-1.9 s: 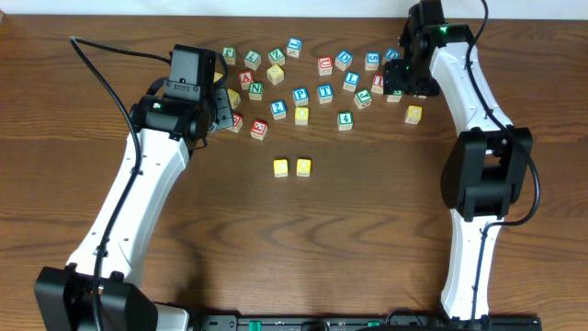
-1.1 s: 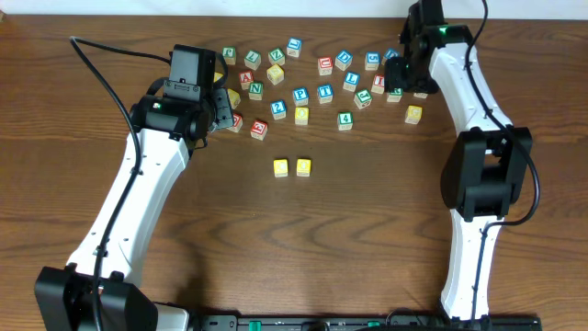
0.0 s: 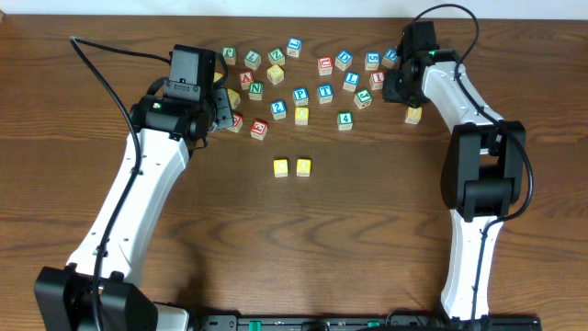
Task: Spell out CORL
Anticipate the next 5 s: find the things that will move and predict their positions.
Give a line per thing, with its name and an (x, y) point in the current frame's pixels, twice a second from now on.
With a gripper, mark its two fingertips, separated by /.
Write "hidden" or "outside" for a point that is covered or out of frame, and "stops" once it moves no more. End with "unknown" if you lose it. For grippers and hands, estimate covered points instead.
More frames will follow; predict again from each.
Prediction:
green R block: hidden hidden (359, 130) (324, 163) (322, 165) hidden (322, 161) stops
robot's right gripper: (389, 93)/(402, 94) (398, 90)/(406, 91) (346, 136)/(354, 136) (319, 166)/(327, 166) (316, 166)/(330, 166) (319, 172)/(336, 171) (318, 84)/(345, 82) (331, 58)/(355, 60) (344, 67)/(364, 71) (345, 71)/(361, 74) (346, 76)/(361, 79)

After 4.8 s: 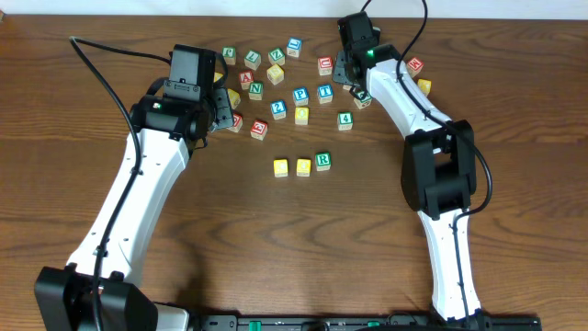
blue L block: (351, 81) hidden hidden hidden (344, 162) stops
robot's left gripper: (195, 110)/(221, 105) (196, 110)/(221, 105) (195, 110)/(221, 106) (196, 110)/(221, 105) (196, 110)/(221, 106) (196, 110)/(221, 106) (196, 110)/(221, 106) (201, 110)/(216, 107) (228, 149)/(229, 148) (258, 165)/(260, 164) (265, 167)/(267, 167)
robot's right gripper: (346, 71)/(361, 74) (349, 79)/(358, 80) (363, 60)/(372, 61) (357, 141)/(366, 140) (337, 161)/(350, 160) (336, 155)/(350, 154) (312, 139)/(323, 138) (332, 137)/(340, 137) (366, 111)/(379, 112) (369, 111)/(386, 113) (368, 112)/(387, 114)

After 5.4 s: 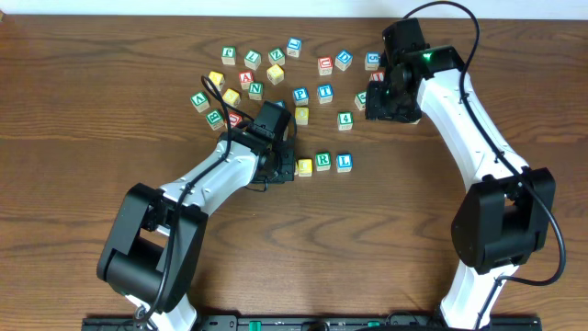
yellow C block: (291, 167) (297, 166) (304, 167) stops
yellow O block: (305, 167) (310, 167) (318, 167) (318, 167) (318, 167) hidden hidden hidden hidden (318, 165) (318, 165)
robot's left gripper: (281, 172)/(283, 172) (287, 169)/(289, 169) (295, 171)/(297, 171) (272, 157)/(273, 156) (177, 127)/(178, 127) stops
robot's right gripper: (368, 112)/(389, 115) (368, 114)/(390, 116) (370, 125)/(390, 126) (341, 121)/(357, 120) (315, 166)/(315, 166) (319, 178)/(319, 178) (318, 178)/(318, 178) (316, 176)/(316, 176) (326, 164)/(326, 164) (347, 178)/(347, 178) (347, 164)/(348, 164)

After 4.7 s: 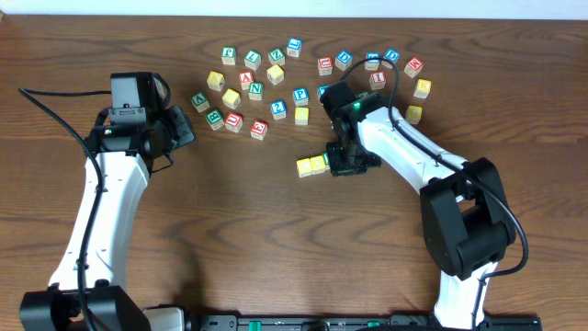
robot's left gripper: (178, 129)/(180, 128) (178, 129)/(180, 128) (204, 134)/(205, 133) (254, 156)/(255, 156) (279, 161)/(280, 161) (288, 163)/(289, 163) (296, 164)/(297, 164) (297, 162)/(298, 162) (292, 161)/(294, 160) (231, 130)/(233, 130) (164, 132)/(166, 131)
robot's right gripper: (349, 171)/(349, 171) (347, 164)/(347, 164) (359, 146)/(360, 146) (355, 150)/(355, 150) (353, 150)/(353, 150) (353, 150)/(353, 150) (354, 153)/(354, 153) (355, 161)/(355, 161) (353, 161)/(354, 161) (353, 150)/(356, 149) (293, 149)/(298, 148)

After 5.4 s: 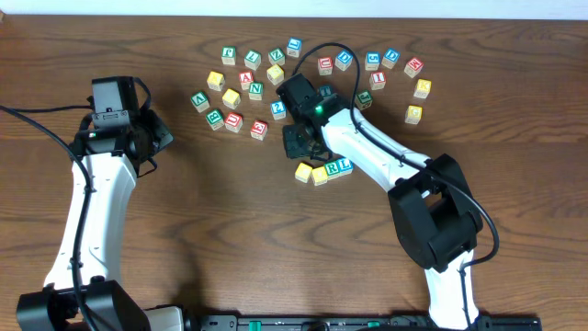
yellow C block: (303, 172) (303, 176) (305, 178) (306, 180) (308, 183) (311, 184) (314, 182) (317, 180) (325, 173) (329, 169) (330, 168)
yellow O block: (320, 175) (320, 175) (321, 176) (322, 177) (322, 178) (324, 178) (328, 176) (333, 174) (338, 170) (343, 167) (344, 166)
green R block: (333, 170) (333, 170) (333, 170) (334, 170) (334, 170) (335, 170) (339, 169) (343, 168) (350, 165) (355, 162) (356, 161)
blue L block: (345, 166) (345, 166) (346, 166) hidden hidden hidden hidden hidden hidden hidden (369, 157)
robot's right gripper: (299, 149)/(303, 148) (293, 164)/(296, 163) (299, 170)/(304, 167) (283, 182)/(289, 179) (291, 176)/(292, 176) (298, 185)/(300, 185) (301, 177)/(304, 175) (302, 175)/(306, 172) (309, 182)/(315, 179) (319, 179)/(322, 177) (345, 141)/(352, 140)

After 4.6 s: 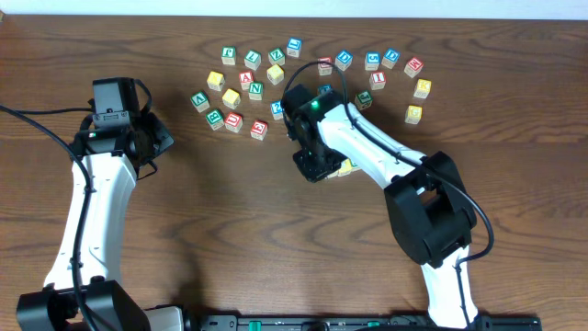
yellow C block: (330, 168) (330, 168) (330, 168) (323, 169) (306, 170) (306, 170) hidden hidden hidden (306, 170) (306, 170)
yellow O block: (344, 166) (344, 166) (344, 166) (337, 167) (320, 170) (320, 170) hidden hidden hidden (319, 169) (319, 169)
green R block: (356, 161) (356, 161) (356, 161) (349, 162) (333, 167) (333, 167) hidden hidden hidden (333, 167) (333, 167)
blue L block: hidden (369, 157) (369, 157) (362, 160) (346, 165) (346, 165) hidden hidden hidden (346, 165) (346, 165)
robot's left gripper: (150, 143)/(152, 142) (150, 144)/(152, 143) (151, 144)/(152, 143) (151, 144)/(152, 143) (151, 144)/(152, 143) (151, 144)/(152, 143) (151, 144)/(152, 143) (151, 144)/(152, 143) (151, 144)/(152, 143) (151, 144)/(152, 144) (127, 136)/(147, 125)
robot's right gripper: (319, 175)/(323, 173) (356, 137)/(364, 136) (381, 154)/(388, 153) (370, 163)/(376, 163) (356, 170)/(361, 170) (346, 152)/(346, 152) (316, 182)/(316, 182) (319, 181)/(319, 181) (318, 180)/(318, 180) (318, 179)/(318, 179) (368, 118)/(384, 117)

